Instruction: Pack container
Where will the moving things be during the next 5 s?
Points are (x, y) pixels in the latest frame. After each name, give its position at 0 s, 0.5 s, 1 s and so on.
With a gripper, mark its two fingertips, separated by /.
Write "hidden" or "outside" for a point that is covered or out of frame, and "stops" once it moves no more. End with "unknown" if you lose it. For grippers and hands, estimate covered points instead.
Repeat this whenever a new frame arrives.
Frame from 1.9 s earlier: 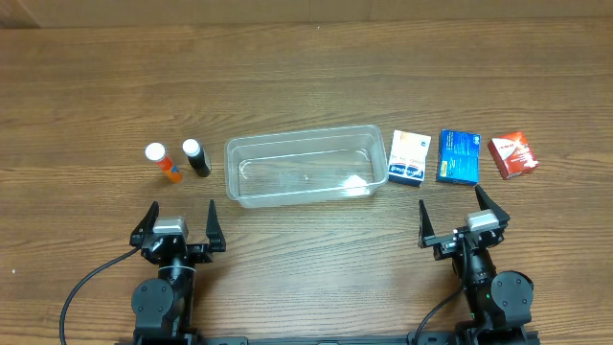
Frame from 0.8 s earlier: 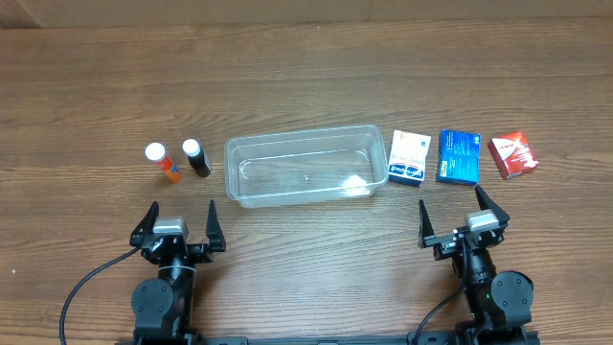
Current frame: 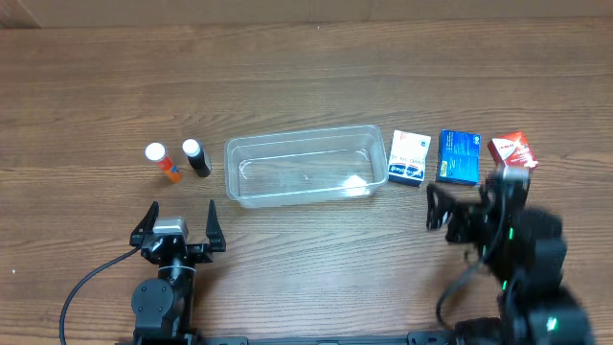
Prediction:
white and navy plaster box: (409, 158) (409, 158) (409, 158) (409, 158) (419, 153) (398, 138) (362, 148) (355, 156) (355, 162) stops
robot's right gripper: (429, 187)/(481, 187) (406, 126)/(451, 142) (396, 137)/(434, 156) (389, 145)/(427, 159) (402, 156)/(428, 163) (398, 124)/(423, 129) (341, 142)/(366, 141) (339, 159)/(371, 157) (352, 140)/(390, 139) (435, 127)/(480, 143) (434, 153)/(477, 167)

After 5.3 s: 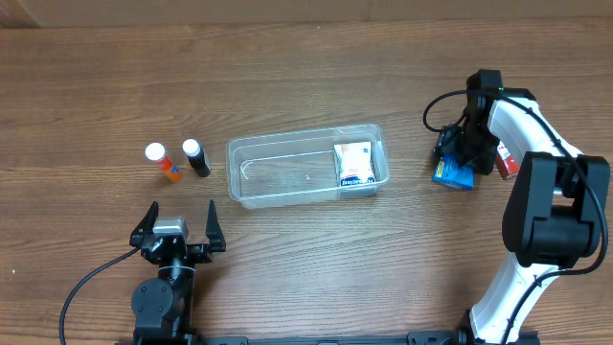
blue box: (457, 162) (384, 153) (326, 147) (323, 156) (319, 161) (315, 166) (312, 171) stops
robot's right gripper: (440, 161)/(471, 170) (394, 129)/(430, 133) (308, 151)/(340, 151) (306, 159)/(336, 159) (302, 164)/(338, 164) (310, 144)/(354, 143) (482, 93)/(531, 116) (501, 112)/(555, 112) (495, 137)/(546, 131) (505, 146)/(555, 143) (497, 142)/(546, 143)

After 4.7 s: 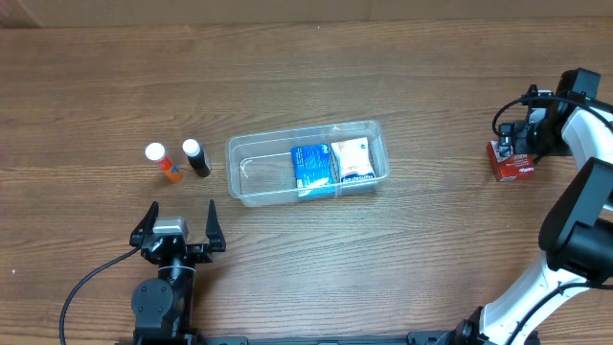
red box: (511, 159) (511, 159) (509, 160) (480, 150) (408, 125) (318, 140) (305, 152) (312, 154) (317, 157) stops
robot's right gripper: (504, 147)/(554, 144) (493, 142)/(540, 144) (491, 153)/(535, 160) (490, 164)/(525, 174) (432, 115)/(461, 119) (294, 148)/(320, 147) (286, 158)/(311, 157) (304, 155)/(330, 155) (307, 162)/(335, 161) (297, 168)/(332, 166) (303, 159)/(339, 154)

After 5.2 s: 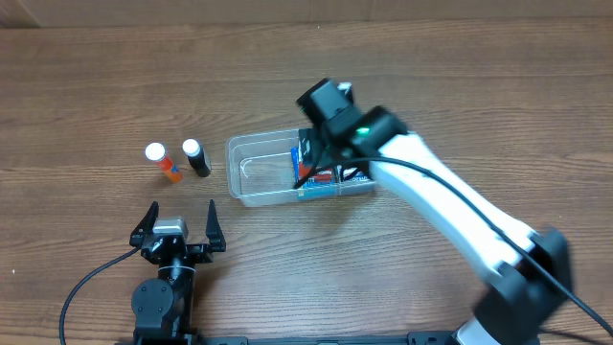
dark bottle with white cap: (197, 158) (197, 158) (197, 158) (197, 158) (197, 158) (197, 158) (197, 158) (196, 158) (195, 157) (194, 156) (259, 133)
robot's left gripper: (158, 204)/(212, 203) (158, 204)/(212, 203) (160, 198)/(215, 200) (115, 184)/(182, 180) (144, 129)/(205, 132) (174, 145)/(217, 140) (185, 148)/(217, 142) (170, 144)/(207, 137) (186, 152)/(202, 149) (189, 152)/(197, 151) (233, 105)/(243, 105)
robot's right gripper: (312, 146)/(355, 140) (539, 64)/(598, 102) (531, 74)/(588, 111) stops

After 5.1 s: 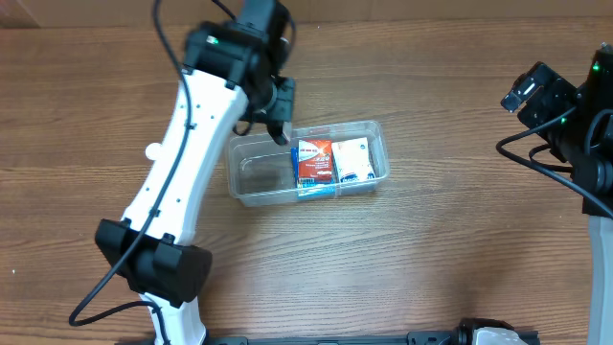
dark bottle with white cap: (278, 127) (273, 161) stops
robot's left gripper: (268, 114)/(278, 115) (267, 147)/(275, 149) (265, 156)/(274, 155) (256, 164)/(279, 161) (257, 147)/(283, 145) (141, 132)/(176, 121) (132, 156)/(166, 143) (152, 168)/(173, 161) (154, 163)/(169, 158) (153, 165)/(170, 159) (150, 163)/(173, 155)

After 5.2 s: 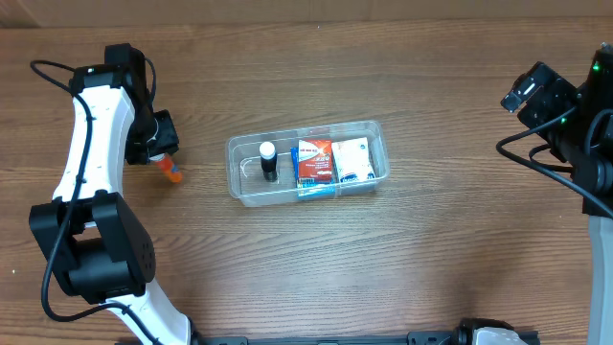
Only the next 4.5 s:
orange tube with white cap: (164, 163) (160, 132) (254, 106) (286, 120) (288, 136) (285, 139) (283, 140) stops
robot's left gripper: (151, 159)/(171, 153) (147, 140)/(157, 137) (242, 97)/(253, 98) (283, 117)/(293, 119) (285, 131)/(294, 133) (281, 133)/(290, 136) (282, 131)/(290, 134) (282, 129)/(290, 131) (278, 139)/(286, 141) (280, 135)/(288, 137)

